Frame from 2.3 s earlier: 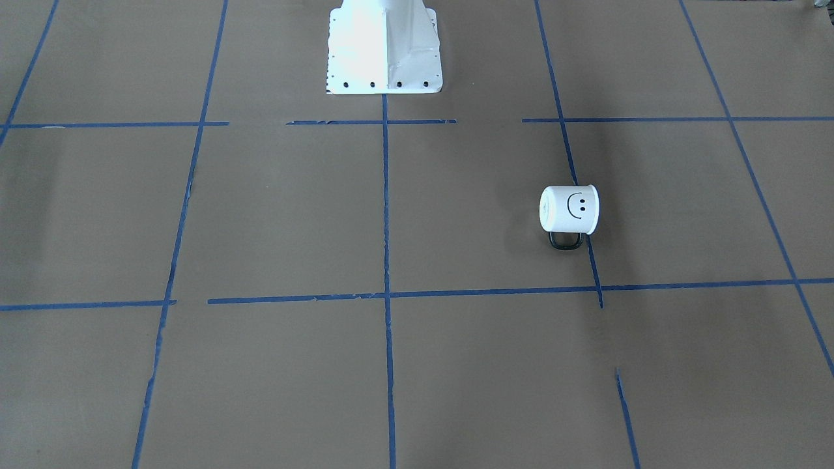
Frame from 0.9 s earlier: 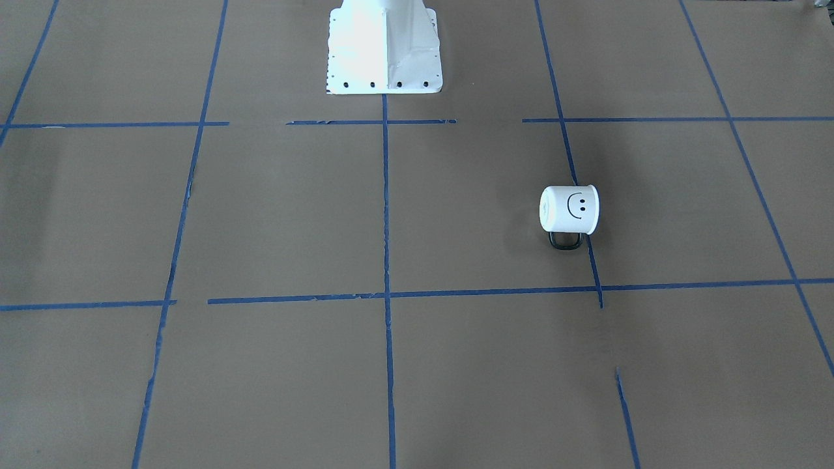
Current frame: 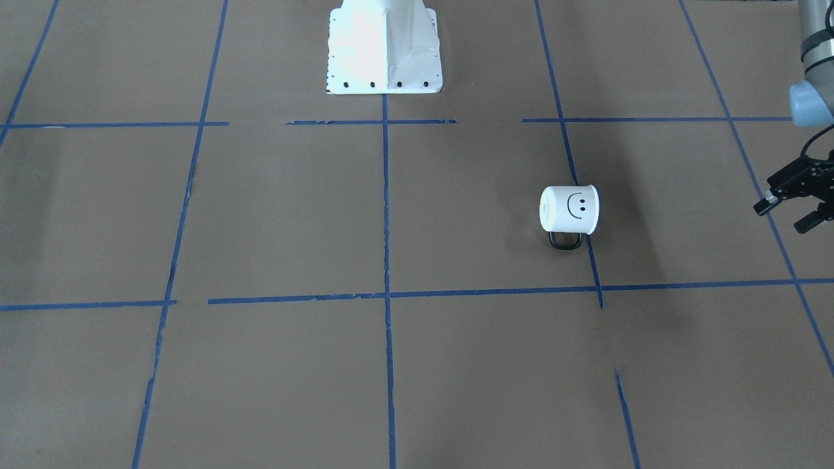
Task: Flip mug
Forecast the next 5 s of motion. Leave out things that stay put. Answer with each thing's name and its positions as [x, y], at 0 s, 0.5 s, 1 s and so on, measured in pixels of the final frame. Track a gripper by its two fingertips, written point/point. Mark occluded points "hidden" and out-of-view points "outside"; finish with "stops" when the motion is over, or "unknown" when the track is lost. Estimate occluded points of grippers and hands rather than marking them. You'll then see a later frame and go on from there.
robot's left gripper: [797, 229]/[758, 212] [752, 221]/[724, 206] [717, 217]/[697, 204] [668, 219]/[651, 203] [626, 221]/[612, 205] [602, 225]/[587, 210] [591, 214]/[574, 198] [584, 210]/[567, 194] [576, 212]/[560, 197] [559, 205]/[555, 201] [545, 194]/[544, 193]

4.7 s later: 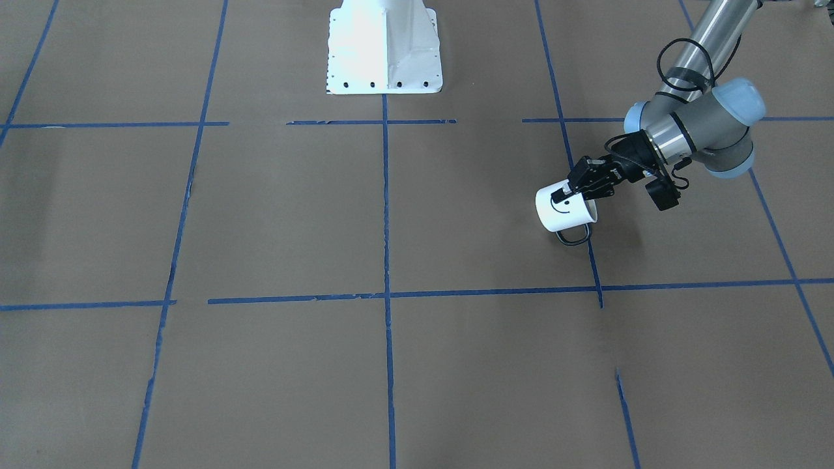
white smiley mug with black handle: [567, 208] [548, 202] [520, 200] [471, 211] [429, 217] [404, 210] [386, 204] stops
robot's left gripper: [553, 202]/[550, 199] [540, 190]/[539, 190] [508, 192]/[507, 192] [454, 204]/[452, 203] [396, 211]/[394, 211] [366, 205]/[364, 205] [363, 209]/[361, 209] [367, 208]/[365, 208] [363, 204]/[360, 204] [363, 205]/[360, 205] [381, 201]/[341, 200]

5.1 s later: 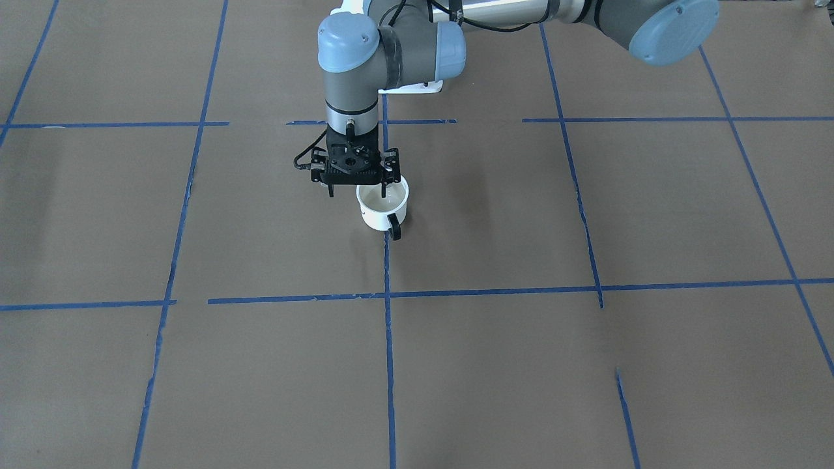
robot's left gripper: [381, 195]/[335, 195] [399, 162]/[345, 157] [477, 177]/[419, 164] [616, 235]/[559, 214] [769, 260]/[711, 241] outside/[814, 217] outside outside outside stops

